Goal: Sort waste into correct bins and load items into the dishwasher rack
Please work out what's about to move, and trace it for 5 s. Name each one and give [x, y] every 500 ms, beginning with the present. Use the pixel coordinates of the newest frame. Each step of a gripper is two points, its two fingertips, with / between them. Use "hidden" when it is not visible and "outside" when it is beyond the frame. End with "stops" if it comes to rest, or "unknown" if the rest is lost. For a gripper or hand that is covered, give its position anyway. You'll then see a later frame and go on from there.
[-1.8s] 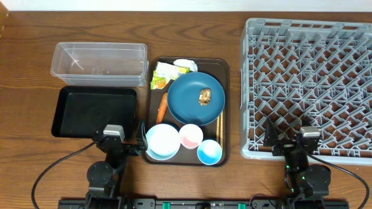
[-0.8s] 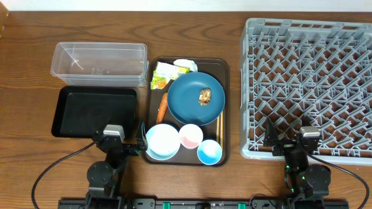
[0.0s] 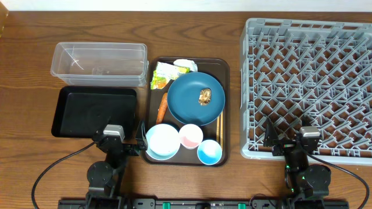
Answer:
robot's left gripper: [113, 118]/[142, 120] [113, 118]/[142, 120] [113, 118]/[142, 120] [113, 118]/[142, 120] [113, 118]/[142, 120] [113, 118]/[142, 120] [113, 118]/[142, 120] [119, 117]/[147, 121] [123, 114]/[150, 120] [125, 86]/[154, 89] [140, 87]/[166, 86]
robot's right gripper: [268, 119]/[299, 117] [268, 119]/[299, 117] [268, 119]/[299, 117] [268, 119]/[299, 117] [268, 119]/[299, 117] [268, 119]/[299, 117] [268, 119]/[299, 117] [267, 120]/[297, 117] [261, 121]/[289, 112] [257, 110]/[284, 105] [255, 88]/[282, 85]

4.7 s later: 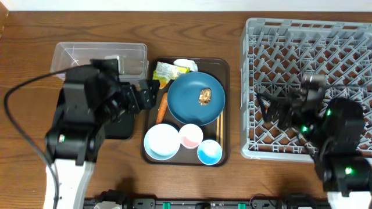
pink cup: [191, 136] [191, 136] [191, 136] [191, 136] [191, 136] [191, 136] [191, 133] [189, 132] [189, 129] [192, 118] [196, 100]
robot's left gripper: [131, 83]/[159, 82] [143, 87]/[167, 86] [142, 111]/[165, 109] [169, 126]/[187, 129] [179, 131]/[187, 133] [182, 129]/[187, 129] [183, 131]/[184, 131] [181, 129]/[182, 129] [180, 126]/[181, 127] [182, 115]/[182, 115] [188, 96]/[188, 96]
robot's right gripper: [258, 94]/[286, 91] [255, 97]/[281, 97] [250, 101]/[275, 101] [251, 95]/[273, 96] [251, 96]/[272, 97] [252, 96]/[273, 97] [252, 96]/[273, 97] [252, 95]/[273, 97] [252, 95]/[273, 96] [250, 96]/[270, 97] [234, 99]/[248, 91]

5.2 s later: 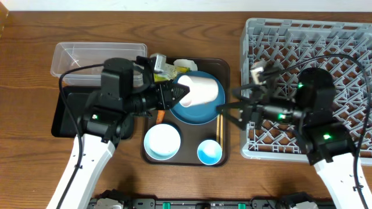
pink cup: [198, 91] [202, 89] [199, 91] [199, 95] [203, 99] [219, 94] [268, 85] [317, 112] [336, 140] [332, 143] [333, 146]
robot's left gripper: [188, 89]/[189, 89] [195, 87]/[196, 87] [188, 86]/[189, 86] [196, 97]/[197, 97] [199, 98]/[199, 98] [197, 93]/[199, 98] [183, 84]/[185, 85] [183, 84]/[185, 85] [183, 84]/[185, 85] [184, 84]/[186, 86] [201, 121]/[217, 121]
robot's right gripper: [218, 107]/[227, 93] [209, 110]/[217, 91] [222, 101]/[229, 81] [214, 115]/[217, 87] [207, 113]/[209, 90] [212, 104]/[214, 90] [269, 87]/[279, 88] [341, 111]/[355, 124] [335, 132]/[349, 145] [325, 111]/[349, 133] [322, 92]/[347, 110]

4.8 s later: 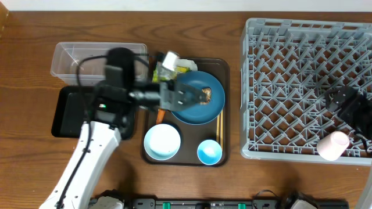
light blue cup: [209, 152] [209, 152] [208, 150] [209, 139] [199, 103] [198, 92] [198, 92] [203, 94] [295, 81] hidden hidden
robot's left gripper: [201, 96]/[208, 99] [191, 137]/[209, 142] [195, 143]/[204, 146] [201, 146]/[201, 146] [186, 99]/[187, 98] [190, 92]/[190, 92] [190, 92]/[190, 92] [189, 91]/[190, 89] stops
robot's right gripper: [327, 93]/[352, 111] [317, 91]/[342, 108] [316, 92]/[341, 109] [316, 92]/[341, 109] [287, 90]/[305, 94] [224, 105]/[233, 84] [200, 107]/[206, 87] [203, 107]/[207, 93] [287, 83]/[301, 83] outside outside

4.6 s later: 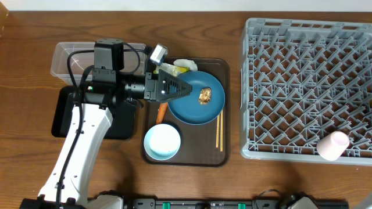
dark blue plate: [196, 98] [196, 98] [196, 98] [196, 98] [196, 98] [196, 98] [197, 98] [198, 98] [199, 98] [202, 97] [204, 97]
brown food scrap: [205, 96] [205, 96] [205, 96] [205, 96] [205, 96] [205, 96] [205, 96] [206, 96] [207, 96] [210, 96] [212, 95]
robot's left gripper: [189, 91]/[191, 89] [189, 91]/[191, 89] [189, 91]/[191, 89] [184, 97]/[197, 92] [155, 104]/[183, 105] [163, 107]/[183, 108] [168, 105]/[185, 106] [169, 95]/[182, 96] [172, 100]/[178, 100] [175, 99]/[183, 99] [175, 101]/[184, 102]
robot's right gripper: outside outside [366, 122]/outside [362, 75]/outside [287, 73]/[313, 78] [287, 76]/[314, 81] [287, 77]/[314, 82] [287, 78]/[313, 84] stops

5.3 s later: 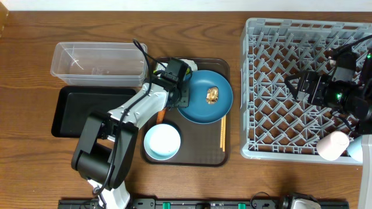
dark blue plate: [204, 97] [205, 97] [205, 97] [171, 99] [137, 102] [88, 107] [77, 97] [107, 90] [155, 83] [189, 80] [226, 73]
brown food scrap: [212, 95] [213, 95] [213, 96] [183, 98] [154, 100] hidden hidden hidden hidden [128, 105] hidden
robot's left gripper: [175, 99]/[184, 99] [178, 95]/[183, 96] [181, 97]/[182, 97] [162, 94]/[162, 94] [102, 106]/[102, 106] [57, 114]/[58, 114] [67, 94]/[68, 94] [69, 96]/[70, 96] [115, 76]/[116, 76] [154, 74]/[155, 75] [154, 71]/[186, 78]
robot's right gripper: [286, 80]/[313, 86] [287, 81]/[313, 86] [287, 81]/[313, 86] [287, 81]/[313, 87] [287, 81]/[313, 87] [287, 80]/[313, 85] [287, 80]/[313, 85] [286, 80]/[313, 86] [252, 83]/[272, 77] [211, 86]/[223, 78] [233, 76]/[234, 76]

